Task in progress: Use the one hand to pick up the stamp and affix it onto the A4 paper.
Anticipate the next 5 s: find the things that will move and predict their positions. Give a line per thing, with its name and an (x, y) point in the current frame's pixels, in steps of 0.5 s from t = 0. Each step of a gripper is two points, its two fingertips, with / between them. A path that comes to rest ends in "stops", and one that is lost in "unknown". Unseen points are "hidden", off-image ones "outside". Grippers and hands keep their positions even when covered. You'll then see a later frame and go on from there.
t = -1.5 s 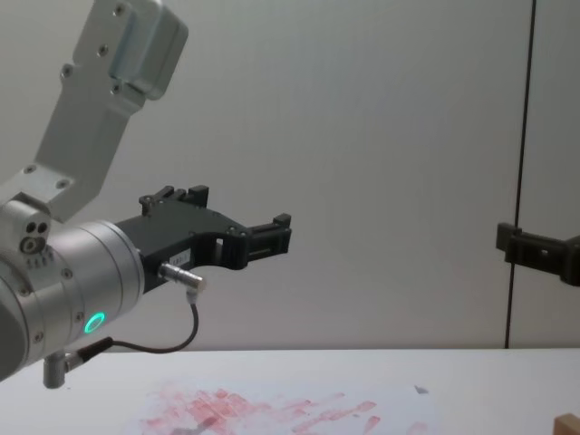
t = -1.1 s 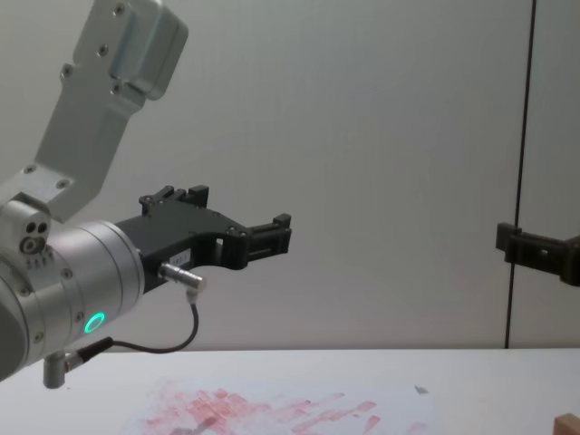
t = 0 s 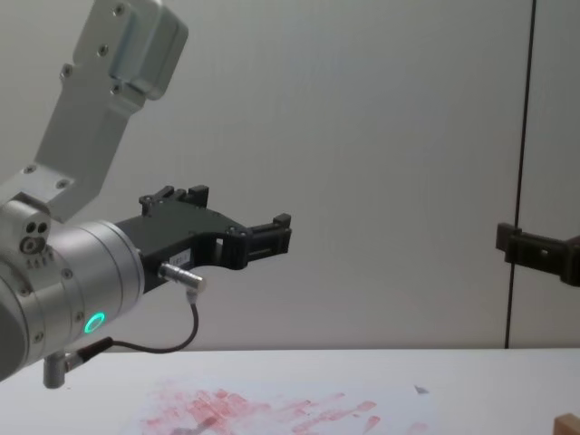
wooden stamp: (569, 428) (569, 428) (569, 428) (569, 428) (569, 428) (568, 427) (568, 426) (553, 401) (455, 345) (390, 368) (364, 413)
right gripper: (503, 236)/(578, 228) outside outside outside (552, 433)/(578, 423) outside outside (533, 409)/(564, 402) (435, 351)/(466, 346) (372, 377)/(403, 369) (349, 426)/(380, 418)

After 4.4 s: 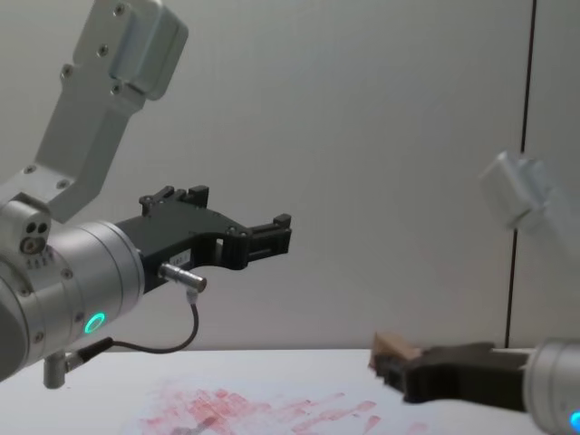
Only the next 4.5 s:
wooden stamp: (396, 358) (365, 411) (361, 425) (363, 392) (419, 339) (483, 338) (528, 382) (564, 418) (564, 422) (564, 425)
right gripper: (378, 365)/(409, 358) (350, 423)/(381, 414) (344, 433)/(376, 431) (348, 399)/(377, 395) (403, 340)/(430, 337) (466, 339)/(494, 336) (514, 388)/(542, 383) (553, 427)/(578, 421) outside outside

